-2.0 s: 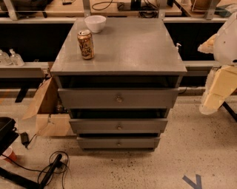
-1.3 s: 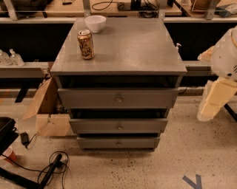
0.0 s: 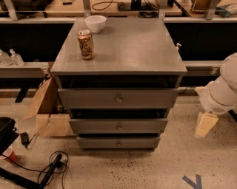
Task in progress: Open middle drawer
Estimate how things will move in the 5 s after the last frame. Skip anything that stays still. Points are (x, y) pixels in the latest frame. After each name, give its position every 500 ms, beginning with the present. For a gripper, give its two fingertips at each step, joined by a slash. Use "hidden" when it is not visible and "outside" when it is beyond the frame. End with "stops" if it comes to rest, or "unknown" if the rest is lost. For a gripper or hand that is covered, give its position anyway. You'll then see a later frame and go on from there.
robot gripper: (196, 89)/(198, 136) (180, 98)/(185, 141) (164, 107)/(172, 146) (153, 113)/(162, 149) (150, 115)/(158, 149) (148, 115)/(157, 149) (146, 115)/(154, 147) (146, 114)/(152, 143) (145, 116)/(150, 141) (147, 123)/(149, 134) (148, 126)/(149, 130)

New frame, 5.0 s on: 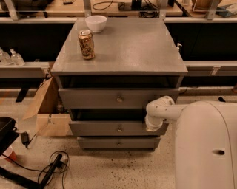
gray drawer with round knob: (119, 123) (119, 124) (119, 124) (119, 125) (119, 126) (118, 126) stops
robot gripper: (148, 126)/(149, 130) (148, 126)/(149, 130) (148, 126)/(149, 130) (148, 127)/(149, 131) (149, 128)/(149, 132) (149, 129)/(150, 133) (150, 130)/(150, 134) (152, 133)/(153, 136) (155, 137)/(156, 141) (155, 136)/(157, 143) (151, 126)/(159, 147)

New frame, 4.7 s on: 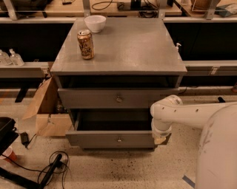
gray drawer with round knob: (119, 128) (119, 128) (119, 128) (119, 128) (119, 128) (119, 128) (119, 130) (119, 132) (119, 133) (119, 134) (119, 135)
robot gripper: (154, 134)/(157, 144) (150, 123)/(160, 149) (148, 119)/(159, 150) (148, 120)/(156, 150) (148, 122)/(154, 150) (149, 128)/(152, 150) (152, 136)/(153, 149) (153, 141)/(154, 148) (154, 143)/(155, 148) (155, 144)/(156, 150) (156, 145)/(157, 151)

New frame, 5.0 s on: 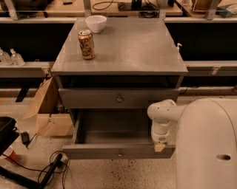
robot gripper: (156, 145)/(157, 151) (156, 147)/(158, 152) (156, 149)/(158, 154) (156, 151)/(158, 156) (156, 152)/(158, 158) (156, 152)/(158, 159) (154, 143)/(162, 164) (154, 136)/(166, 165) (161, 138)/(167, 153) (166, 138)/(168, 142) (163, 132)/(165, 136)

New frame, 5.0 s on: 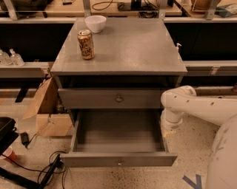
robot gripper: (163, 132)/(165, 136) (159, 131)/(161, 135) (153, 133)/(154, 137) (145, 136)/(146, 140) (137, 139)/(139, 143) (140, 144)/(142, 148) (143, 149)/(146, 154) (143, 150)/(146, 154) (143, 150)/(146, 154) (143, 150)/(146, 155) (142, 146)/(147, 156)

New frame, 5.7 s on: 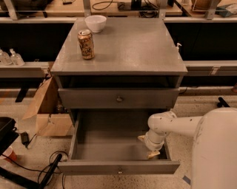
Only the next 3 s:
robot gripper: (139, 138)/(149, 158) (141, 144)/(149, 158) (151, 139)/(157, 149) (166, 128)/(170, 135) (181, 117)/(183, 121) (206, 117)/(207, 121) (218, 117)/(219, 121)

